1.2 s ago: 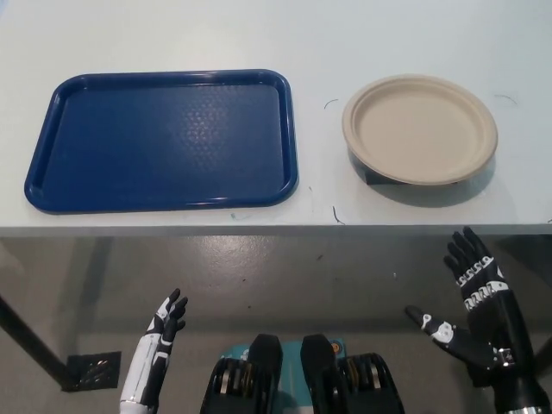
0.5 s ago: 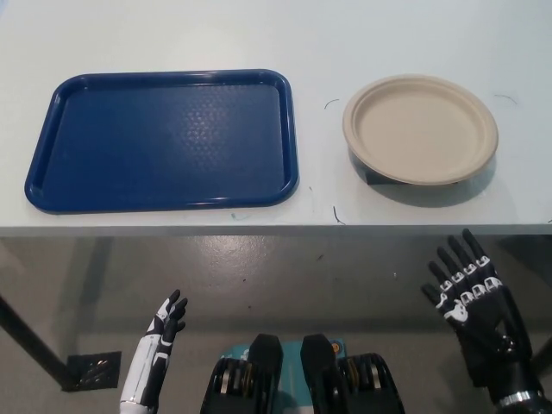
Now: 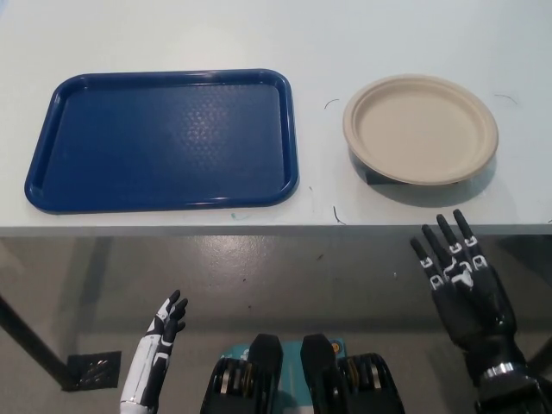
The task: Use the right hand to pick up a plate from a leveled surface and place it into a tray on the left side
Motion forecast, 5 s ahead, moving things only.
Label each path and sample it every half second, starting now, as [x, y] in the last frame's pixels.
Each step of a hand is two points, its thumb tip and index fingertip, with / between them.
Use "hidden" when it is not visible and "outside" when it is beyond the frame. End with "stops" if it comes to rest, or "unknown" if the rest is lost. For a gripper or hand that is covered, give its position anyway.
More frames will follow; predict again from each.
beige paper plate: [421, 129] [421, 129] [421, 129] [421, 129] [421, 129] [421, 129] [421, 129] [421, 129] [421, 129] [421, 128] [406, 126]
right robot hand: [441, 252]/[456, 210] [464, 201]/[458, 173] [463, 210]/[451, 186] [458, 218]/[444, 195] [448, 224]/[433, 206] [436, 229]/[422, 217] [446, 207]/[433, 197] [446, 198]/[433, 192] [446, 186]/[436, 187] [449, 164]/[443, 174] [443, 147]/[439, 164]

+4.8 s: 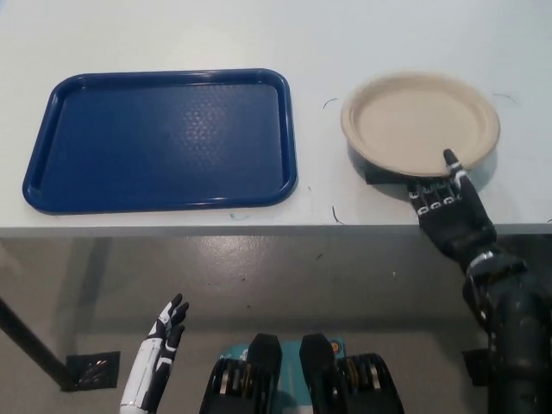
beige paper plate: [420, 125] [385, 129] [408, 95] [367, 70] [274, 54] [197, 91] [180, 105] [159, 89] [175, 123] stops
left robot hand: [178, 326]/[179, 294] [178, 326]/[179, 294] [178, 326]/[179, 294] [178, 326]/[179, 295] [178, 327]/[179, 295] [181, 328]/[183, 296] [187, 325]/[189, 294] [190, 326]/[192, 295] [190, 328]/[191, 297] [191, 331]/[191, 303] [191, 331]/[191, 303]
right robot hand: [448, 150]/[446, 166] [436, 141]/[429, 160] [441, 144]/[427, 147] [405, 117]/[394, 120] [316, 93]/[317, 97] [232, 111]/[238, 98] [193, 129]/[203, 105] [158, 109]/[188, 71] [218, 142]/[239, 77] [331, 207]/[345, 129] [356, 321]/[369, 223]

